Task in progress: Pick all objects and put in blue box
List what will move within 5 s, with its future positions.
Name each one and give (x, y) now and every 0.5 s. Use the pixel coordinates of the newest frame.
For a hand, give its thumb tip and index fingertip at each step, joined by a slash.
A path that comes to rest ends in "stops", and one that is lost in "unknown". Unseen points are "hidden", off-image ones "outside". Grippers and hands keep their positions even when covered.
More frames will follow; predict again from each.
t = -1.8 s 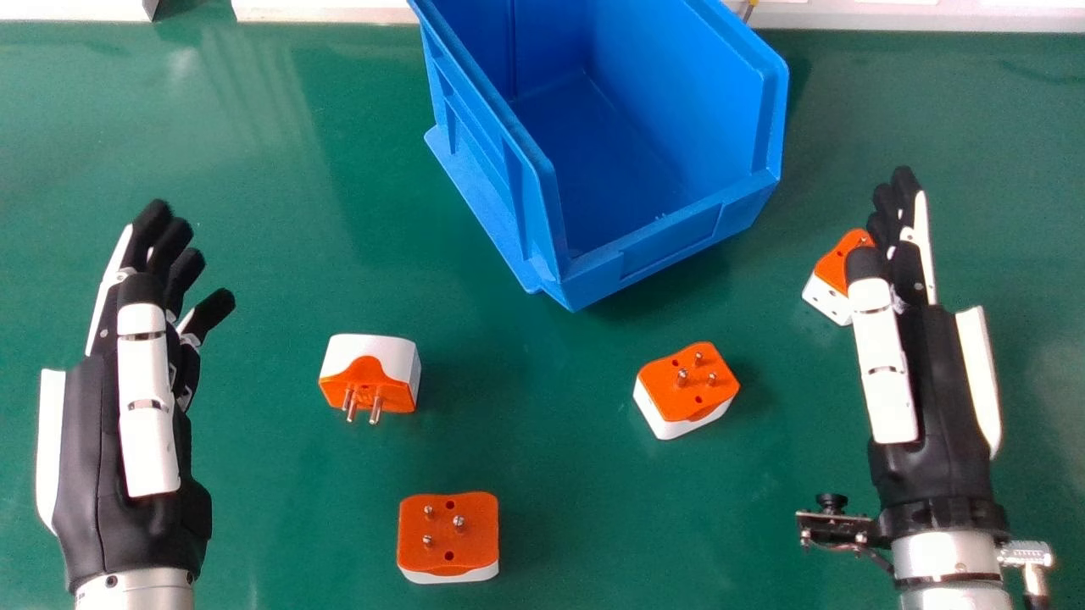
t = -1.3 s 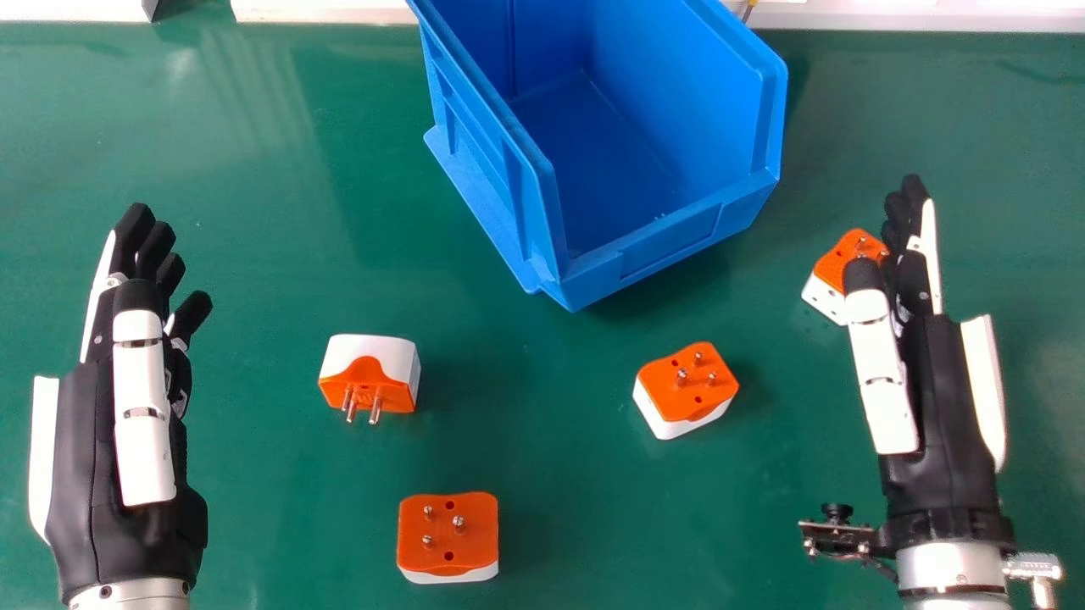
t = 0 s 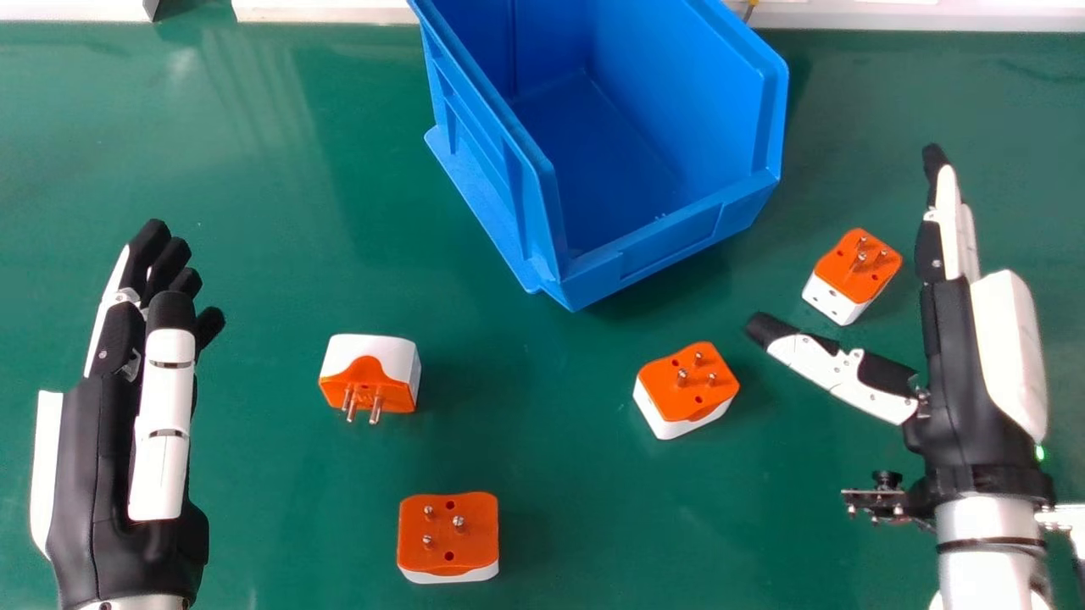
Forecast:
left robot hand: (171, 300)/(158, 227) (164, 295)/(156, 221) (159, 290)/(159, 216) (163, 287)/(168, 215) (163, 286)/(170, 215) (159, 285)/(166, 214) (155, 285)/(162, 213) (153, 286)/(159, 213) (150, 286)/(157, 212) (147, 290)/(154, 215) (143, 295)/(150, 221)
right robot hand: (754, 325)/(932, 152) (762, 316)/(928, 148) (776, 310)/(930, 146) (793, 308)/(936, 149) (799, 316)/(931, 164) (796, 328)/(919, 185) (796, 335)/(909, 197) (798, 334)/(902, 195) (799, 333)/(895, 192) (813, 333)/(900, 194) (835, 334)/(913, 199)

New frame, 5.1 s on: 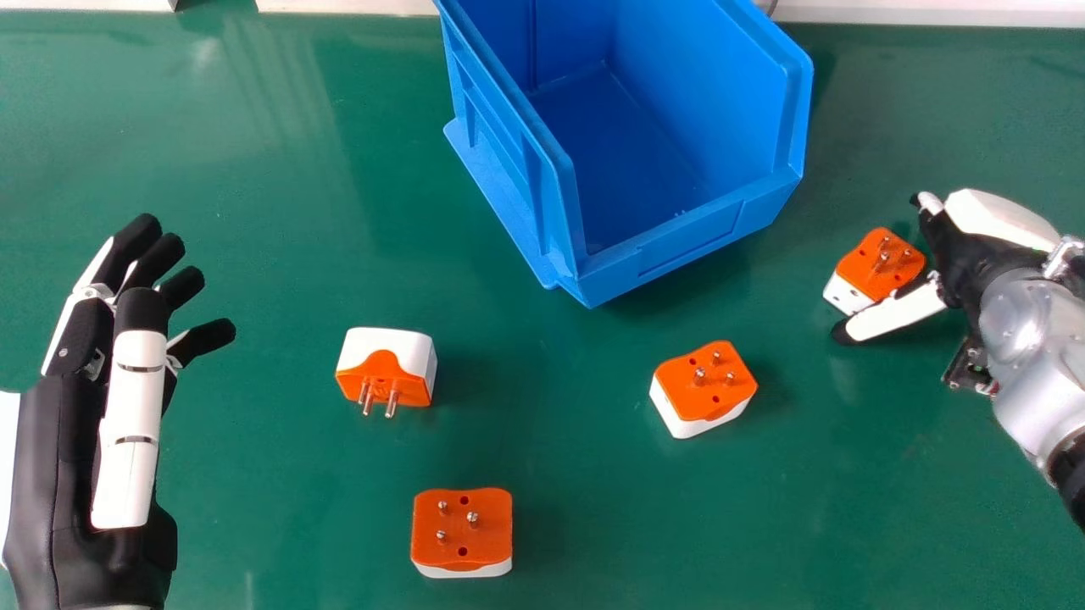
left robot hand: (142, 297)/(149, 222) (144, 297)/(153, 220) (147, 300)/(158, 224) (142, 300)/(151, 224) (138, 300)/(147, 224) (142, 300)/(152, 225) (140, 302)/(143, 227) (146, 303)/(141, 229) (143, 305)/(123, 231) (140, 305)/(113, 233) (137, 305)/(107, 236)
right robot hand: (839, 334)/(916, 200) (866, 330)/(958, 208) (902, 322)/(954, 249) (899, 328)/(939, 268) (897, 332)/(927, 283) (897, 332)/(927, 283) (892, 330)/(932, 264) (887, 330)/(929, 247) (897, 330)/(946, 228) (896, 323)/(953, 199) (887, 302)/(951, 156)

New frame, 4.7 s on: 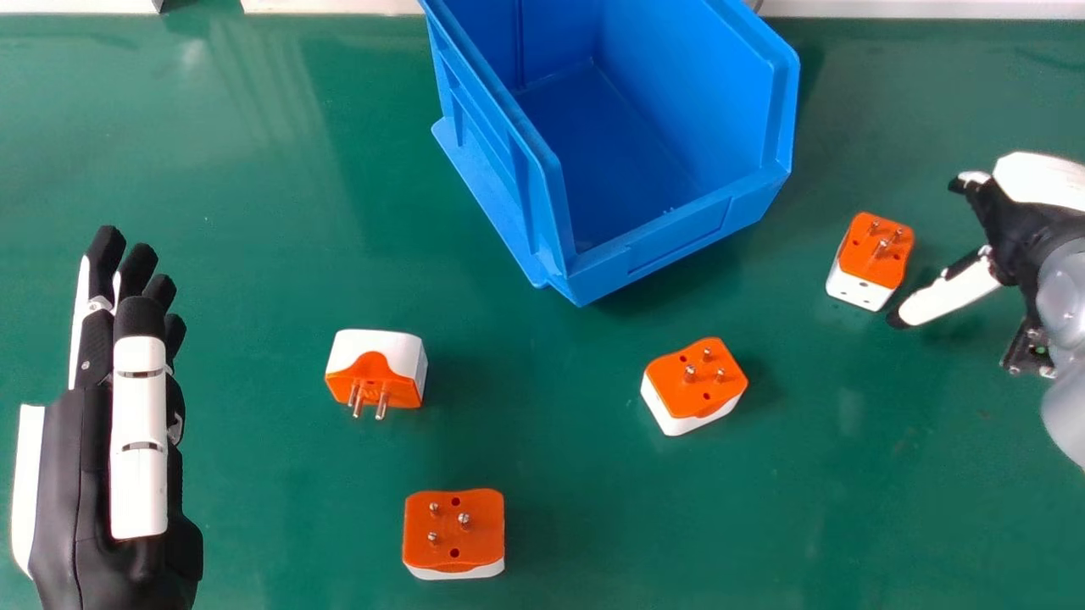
orange and white plug adapter: (870, 261) (870, 261) (870, 261) (870, 260) (871, 258) (871, 258) (871, 258) (874, 260) (882, 259) (886, 253) (886, 238)
left robot hand: (139, 305)/(110, 234) (137, 305)/(109, 235) (140, 305)/(121, 232) (145, 307)/(135, 233) (142, 312)/(138, 240) (142, 315)/(142, 242) (146, 313)/(145, 240) (144, 313)/(137, 241) stops
right robot hand: (893, 319)/(954, 185) (872, 306)/(936, 161) (836, 322)/(895, 180) (819, 335)/(873, 199) (831, 334)/(885, 201) (837, 328)/(892, 201) (834, 313)/(888, 205) (833, 293)/(878, 202) (840, 286)/(877, 199) (844, 284)/(879, 196) (842, 272)/(876, 180)

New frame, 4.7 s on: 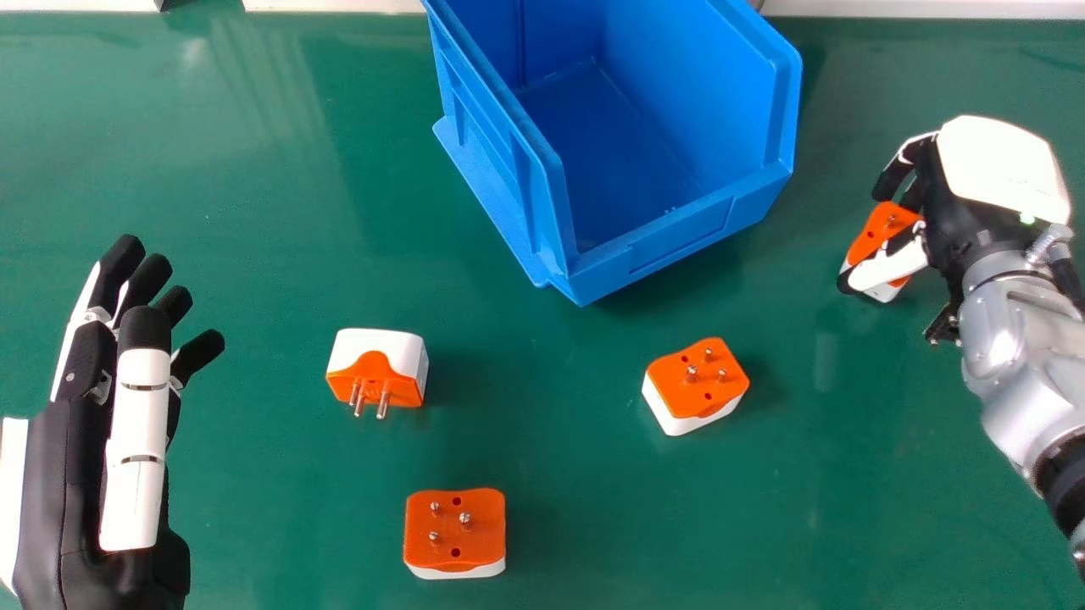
orange and white plug adapter: (887, 251) (885, 229) (852, 259) (818, 289) (769, 271) (695, 180) (621, 90) (629, 105) (632, 125) (630, 138) (628, 153)
left robot hand: (144, 315)/(131, 244) (142, 317)/(129, 246) (140, 308)/(126, 237) (139, 300)/(124, 227) (138, 295)/(122, 223) (139, 297)/(122, 225) (141, 298)/(122, 227) (139, 298)/(115, 229) (134, 303)/(114, 236) (128, 304)/(110, 236) (122, 303)/(106, 233)
right robot hand: (844, 283)/(878, 193) (841, 264)/(875, 171) (810, 303)/(842, 196) (780, 341)/(810, 221) (733, 330)/(756, 200) (663, 243)/(672, 111) (593, 156)/(588, 22) (602, 158)/(595, 47) (609, 176)/(600, 73) (608, 189)/(595, 86) (607, 204)/(592, 102)

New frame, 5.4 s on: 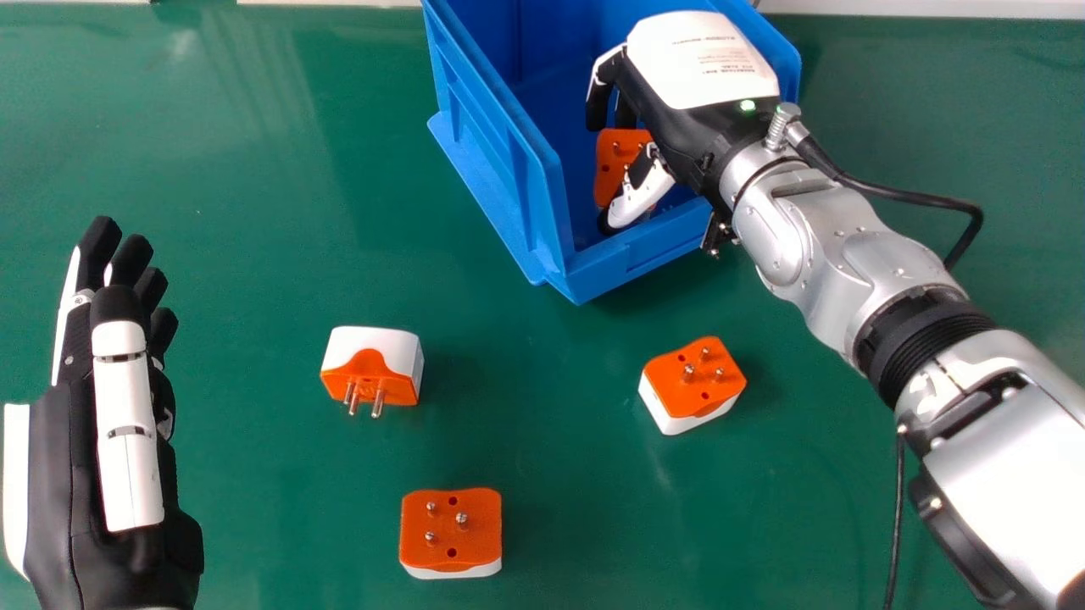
orange and white plug adapter: (626, 173) (637, 166) (617, 159) (613, 158) (615, 158) (612, 161) (604, 166) stops
left robot hand: (115, 295)/(103, 224) (119, 283)/(112, 215) (114, 277)/(111, 208) (117, 277)/(96, 207) (125, 281)/(91, 209) (144, 285)/(108, 211) (155, 288)/(118, 211) (152, 290)/(113, 212) (146, 289)/(107, 211) (141, 287)/(102, 209) (134, 287)/(96, 210)
right robot hand: (605, 222)/(593, 124) (619, 213)/(607, 115) (619, 209)/(599, 65) (614, 182)/(601, 23) (631, 159)/(639, 0) (680, 210)/(713, 21) (691, 351)/(737, 121) (654, 469)/(712, 274) (631, 485)/(702, 309) (625, 447)/(720, 284) (625, 429)/(725, 273)

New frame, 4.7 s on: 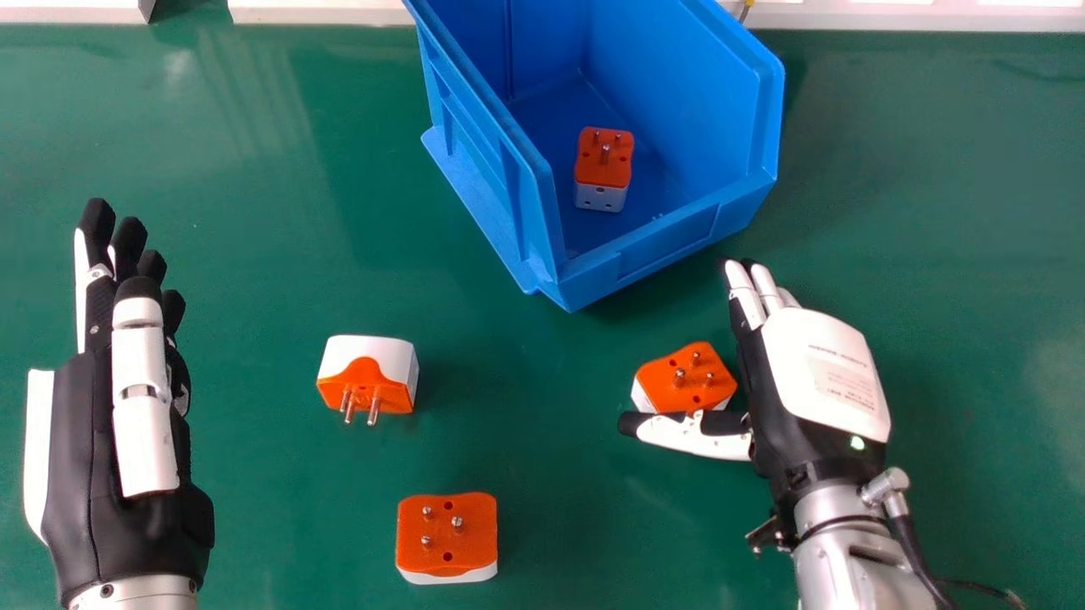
orange and white plug adapter: (685, 390) (684, 391) (684, 392) (683, 393) (686, 388) (689, 384) (690, 383) (689, 382) (675, 388) (675, 388) (684, 412)
left robot hand: (137, 285)/(98, 207) (132, 288)/(94, 212) (127, 291)/(90, 217) (122, 295)/(86, 222) (118, 289)/(83, 215) (115, 283)/(79, 208) (116, 276)/(79, 200) (118, 269)/(79, 193) stops
right robot hand: (626, 424)/(731, 266) (625, 432)/(721, 277) (624, 441)/(711, 289) (624, 449)/(702, 300) (639, 441)/(701, 298) (653, 434)/(699, 300) (664, 434)/(692, 320) (672, 434)/(686, 337) (668, 434)/(681, 342) (669, 434)/(681, 342) (683, 461)/(694, 365)

